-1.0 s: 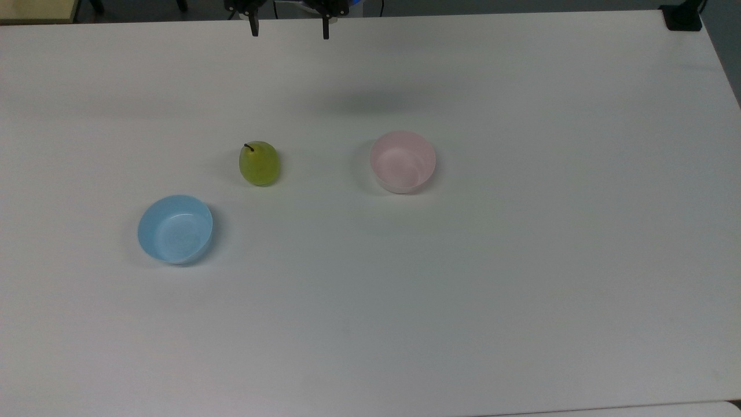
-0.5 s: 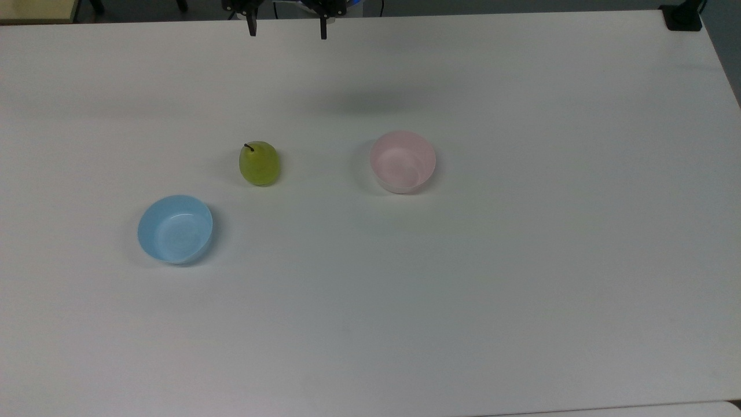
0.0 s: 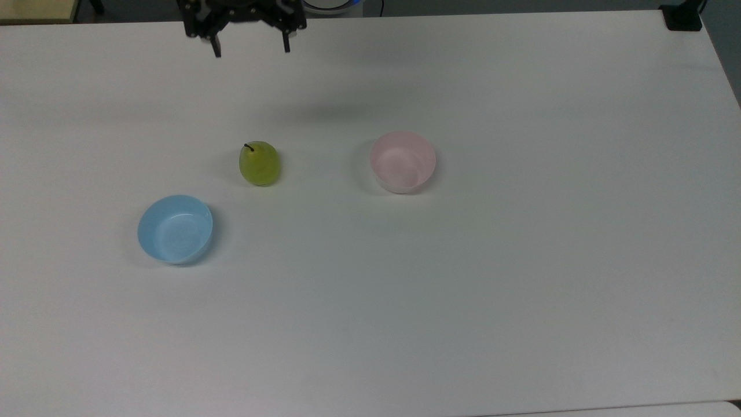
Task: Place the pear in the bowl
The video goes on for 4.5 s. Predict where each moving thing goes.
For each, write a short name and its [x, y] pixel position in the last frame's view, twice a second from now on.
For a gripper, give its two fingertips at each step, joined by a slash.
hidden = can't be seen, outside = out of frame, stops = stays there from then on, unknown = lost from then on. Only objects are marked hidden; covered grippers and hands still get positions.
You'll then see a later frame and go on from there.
green pear: [259, 163] [259, 163] [259, 164] [259, 164] [279, 134] [368, 127] [406, 149] [405, 165] stops
gripper: [224, 51]/[286, 48] [227, 122]/[280, 118] [236, 158]/[282, 154] [244, 165]/[277, 162] [256, 132]/[292, 128] [361, 124]/[397, 123] [392, 151]/[426, 151] [391, 166]/[425, 165] [377, 152]/[428, 152] [299, 88]/[359, 90]

